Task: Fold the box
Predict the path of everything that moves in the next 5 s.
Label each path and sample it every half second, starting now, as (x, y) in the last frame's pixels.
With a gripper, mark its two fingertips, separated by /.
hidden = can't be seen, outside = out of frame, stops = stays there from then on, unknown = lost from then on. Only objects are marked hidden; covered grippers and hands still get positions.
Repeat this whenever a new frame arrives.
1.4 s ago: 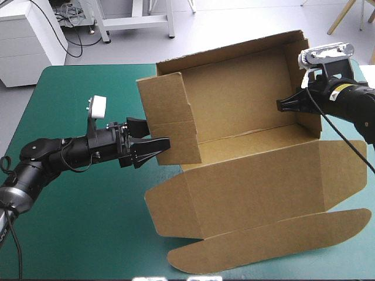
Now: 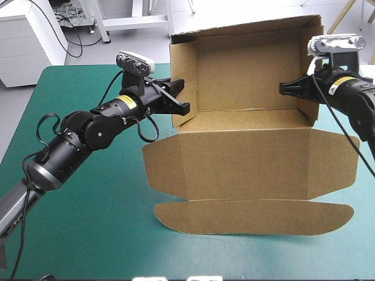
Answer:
brown cardboard box: (248, 131) (222, 169) (210, 191) (204, 197) (202, 196) (202, 196) (202, 196) (202, 196) (202, 195) (215, 188) (267, 167)
left gripper: (189, 86)/(183, 83) (171, 114)/(165, 112) (165, 135)/(159, 134) (165, 144)/(156, 141) (163, 139)/(150, 133) (129, 124)/(109, 118) (98, 160)/(77, 152) (90, 211)/(70, 201) stops
right gripper: (302, 80)/(309, 80) (266, 107)/(272, 107) (247, 126)/(253, 125) (235, 137)/(246, 135) (230, 140)/(247, 136) (236, 126)/(255, 122) (237, 123)/(257, 120) (231, 130)/(251, 127) (234, 136)/(250, 133) (252, 127)/(258, 126) (312, 108)/(318, 109)

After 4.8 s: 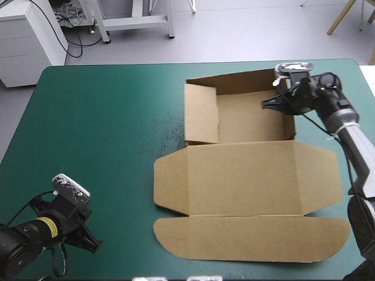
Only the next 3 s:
brown cardboard box: (247, 170) (305, 164) (310, 167) stops
left gripper: (91, 214)/(70, 204) (91, 212)/(71, 202) (92, 210)/(72, 201) (94, 206)/(73, 197) (93, 209)/(73, 200) (90, 221)/(70, 213) (88, 227)/(68, 219)
right gripper: (284, 107)/(289, 107) (363, 112)/(369, 113) (363, 116)/(374, 119) (336, 110)/(354, 110) (321, 132)/(344, 131) (320, 191)/(345, 191) (319, 222)/(346, 222)

